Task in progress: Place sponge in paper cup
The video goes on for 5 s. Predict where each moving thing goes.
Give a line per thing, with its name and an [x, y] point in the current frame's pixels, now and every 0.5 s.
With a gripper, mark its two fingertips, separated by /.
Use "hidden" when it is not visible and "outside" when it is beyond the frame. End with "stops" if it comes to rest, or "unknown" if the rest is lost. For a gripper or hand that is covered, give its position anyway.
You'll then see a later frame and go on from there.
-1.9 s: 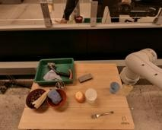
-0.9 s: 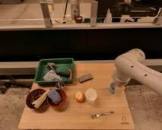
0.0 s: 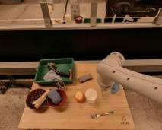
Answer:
robot's right gripper: [105, 97]/[98, 79] [101, 98]/[94, 80] [97, 99]/[90, 81] [91, 101]/[84, 82] [85, 102]/[77, 84] [80, 103]/[72, 85] [76, 103]/[67, 86] [71, 103]/[62, 85] [67, 102]/[58, 85] [66, 101]/[58, 85] [64, 99]/[58, 85]

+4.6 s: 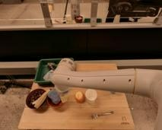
robot's right gripper: [64, 100]/[58, 85] [64, 99]/[58, 85] [65, 96]/[61, 86] [68, 96]/[57, 81] [65, 94]/[53, 81] [64, 93]/[51, 82] [63, 95]/[50, 83] [61, 97]/[50, 84] [60, 97]/[50, 86] [58, 97]/[50, 88] [57, 95]/[51, 89]

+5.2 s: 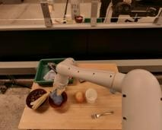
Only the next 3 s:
blue sponge: [57, 97] [57, 95] [60, 93] [62, 91] [65, 89] [67, 87] [70, 85]
robot's right gripper: [58, 94]/[53, 88] [60, 93]/[55, 86] [60, 90]/[54, 82] [63, 86]/[57, 79] [65, 81]/[64, 79] [69, 79]/[68, 78] [70, 78]/[69, 77]

